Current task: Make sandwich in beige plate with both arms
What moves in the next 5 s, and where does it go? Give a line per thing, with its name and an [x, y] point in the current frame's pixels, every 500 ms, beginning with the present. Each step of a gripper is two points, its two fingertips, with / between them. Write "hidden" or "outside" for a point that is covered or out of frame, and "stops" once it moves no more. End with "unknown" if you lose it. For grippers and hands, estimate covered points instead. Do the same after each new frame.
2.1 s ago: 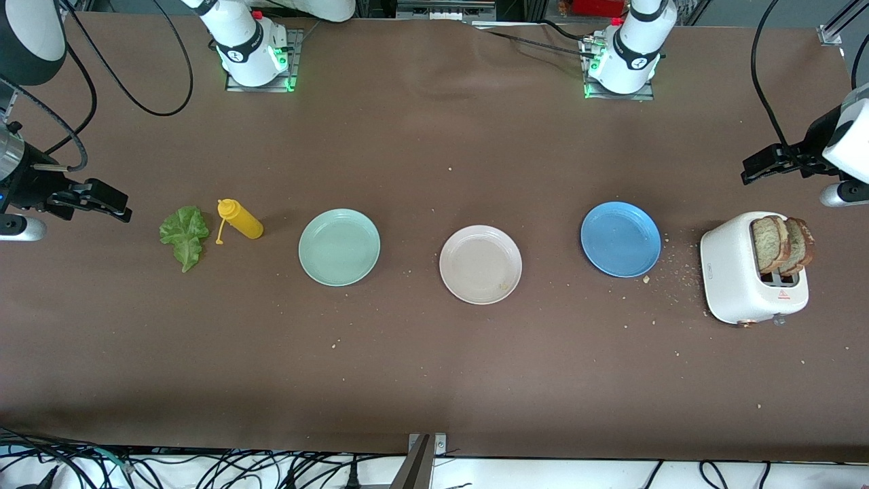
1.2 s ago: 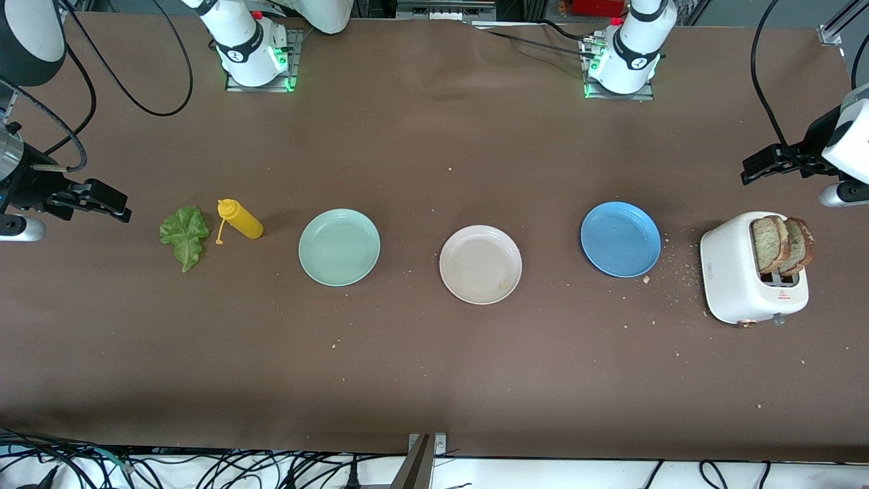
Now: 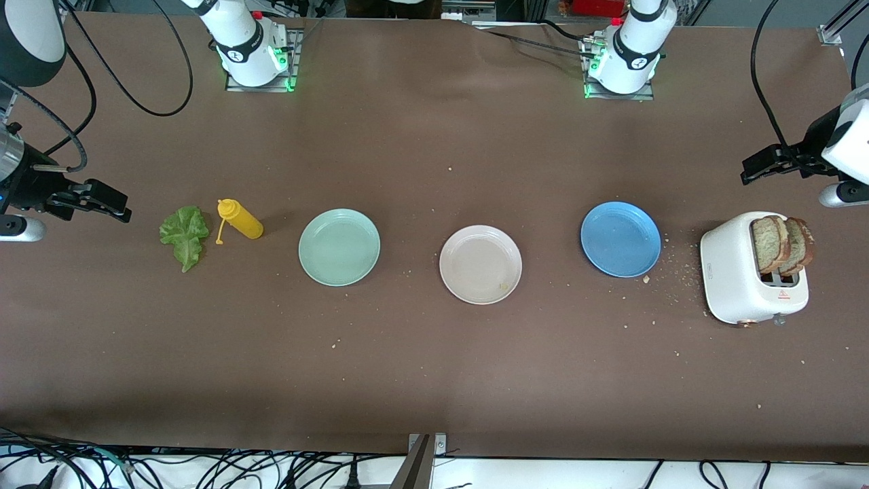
robot's left gripper: [744, 179]/[798, 172] [744, 179]/[798, 172] [744, 179]/[798, 172] [744, 179]/[798, 172] [744, 179]/[798, 172] [744, 179]/[798, 172] [744, 179]/[798, 172] [744, 179]/[798, 172] [743, 179]/[798, 173] [743, 188]/[795, 181] [768, 219]/[814, 205]

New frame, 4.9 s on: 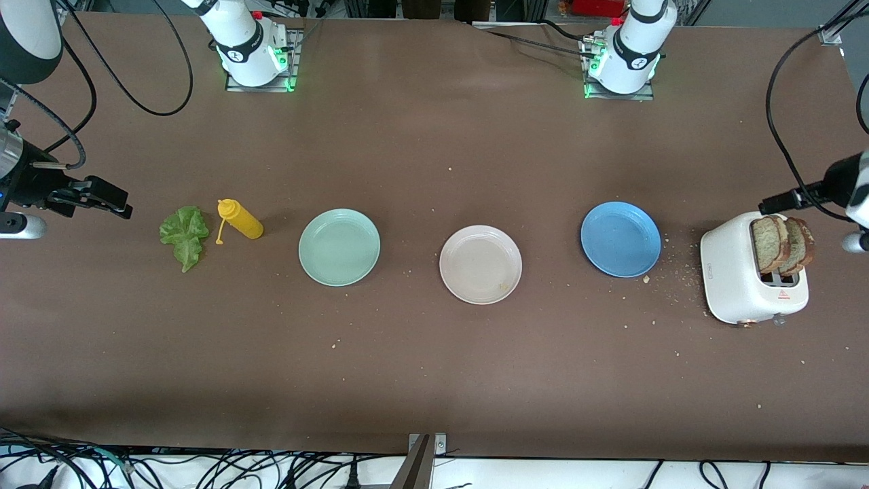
bread slice: [767, 246] [767, 246] [767, 246] [767, 246] [767, 246] [764, 245] [751, 241] [738, 236] [639, 243] [542, 262] [498, 264]
robot's left gripper: [761, 208]/[810, 196] [789, 233]/[825, 215] [777, 243]/[815, 227] [768, 250]/[808, 239] [754, 253]/[793, 243] [753, 248]/[780, 242] [781, 239]/[787, 238] [779, 222]/[783, 222] [650, 237]/[653, 237] [549, 260]/[551, 261] [507, 261]/[509, 261]

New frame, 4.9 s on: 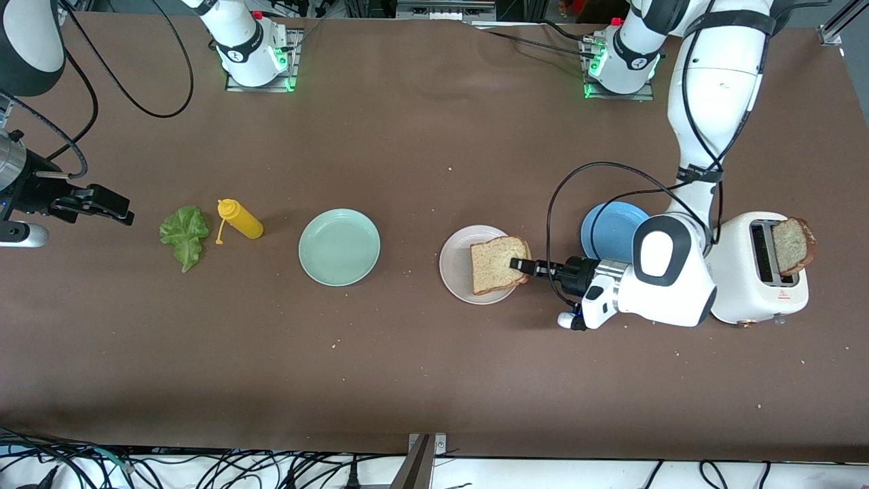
bread slice: [500, 265] [485, 259] [480, 260] [484, 266] [487, 270] stops
robot's left gripper: [511, 262]/[513, 262] [488, 254]/[490, 254] [487, 257]/[489, 258] [484, 264]/[500, 265] [492, 268]/[511, 269] [510, 271]/[534, 272] [601, 271]/[630, 273] [683, 249]/[724, 252] [728, 221]/[776, 222] [734, 216]/[783, 217] [735, 217]/[785, 219]
robot's right gripper: [77, 218]/[128, 220] [76, 218]/[128, 220] [88, 219]/[136, 220] [87, 220]/[134, 222] [86, 220]/[134, 222] [86, 221]/[133, 222] [86, 221]/[133, 223] [86, 221]/[133, 223] [95, 229]/[141, 231] [140, 247]/[179, 237] [139, 252]/[165, 219]

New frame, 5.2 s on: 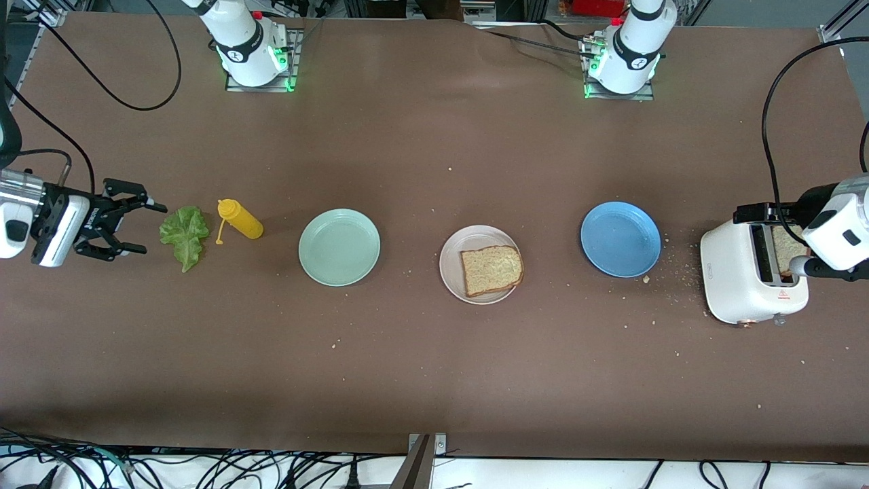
yellow mustard bottle: [240, 219] [240, 219] [240, 219] [240, 219] [240, 219] [240, 239] [239, 259] [239, 278] [299, 265] [358, 251] [413, 238]
robot's right gripper: [146, 249]/[165, 212] [164, 232]/[175, 194] [186, 226]/[194, 189] [209, 232]/[216, 197] [231, 241]/[238, 205] [247, 242]/[253, 216] [242, 261]/[246, 250] [251, 281]/[253, 277] [289, 281]/[291, 277] [367, 255]/[370, 252] [414, 252]/[415, 250]

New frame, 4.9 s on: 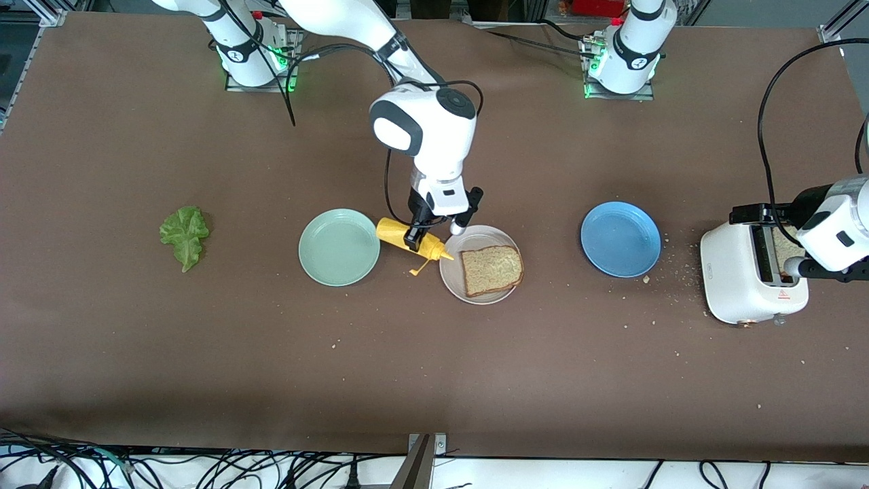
bread slice: [792, 247] [792, 247] [792, 247] [792, 247] [792, 247] [792, 247] [792, 247] [792, 247] [792, 247] [792, 247] [819, 234]
yellow mustard bottle: [410, 239] [430, 234] [429, 239] [409, 248] [334, 248] [257, 257] [228, 251] [226, 242] [237, 237] [248, 231] [248, 232]
robot's left gripper: [732, 218]/[782, 220] [732, 218]/[782, 220] [732, 218]/[782, 220] [744, 223]/[795, 223] [754, 212]/[803, 211] [789, 216]/[838, 216] [789, 227]/[837, 227] [786, 239]/[832, 239] [777, 247]/[822, 246] [784, 247]/[803, 247] [818, 239]/[824, 238]
robot's right gripper: [412, 251]/[414, 248] [430, 245]/[430, 243] [431, 250]/[432, 247] [414, 262]/[415, 259] [340, 259]/[341, 254] [256, 262]/[257, 257] [234, 261]/[235, 256] [239, 237]/[240, 233] [250, 229]/[251, 225] [259, 231]/[259, 227] [257, 234]/[259, 222]

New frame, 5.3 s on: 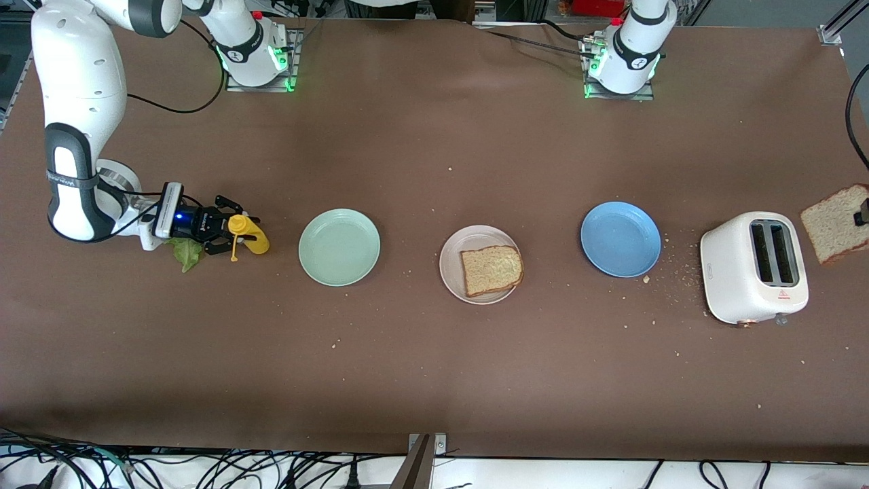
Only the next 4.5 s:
bread slice: [838, 224] [789, 223] [758, 223] stops
robot's left gripper: [857, 220]/[862, 220] [806, 218]/[810, 219] [769, 221]/[773, 221] stops
robot's right gripper: [256, 237]/[259, 220] [242, 245]/[249, 215] [220, 240]/[226, 210] [164, 246]/[167, 212] [99, 235]/[109, 203] [71, 221]/[103, 203] [122, 226]/[156, 218] [160, 243]/[191, 238] [175, 246]/[201, 241] [189, 246]/[191, 245]

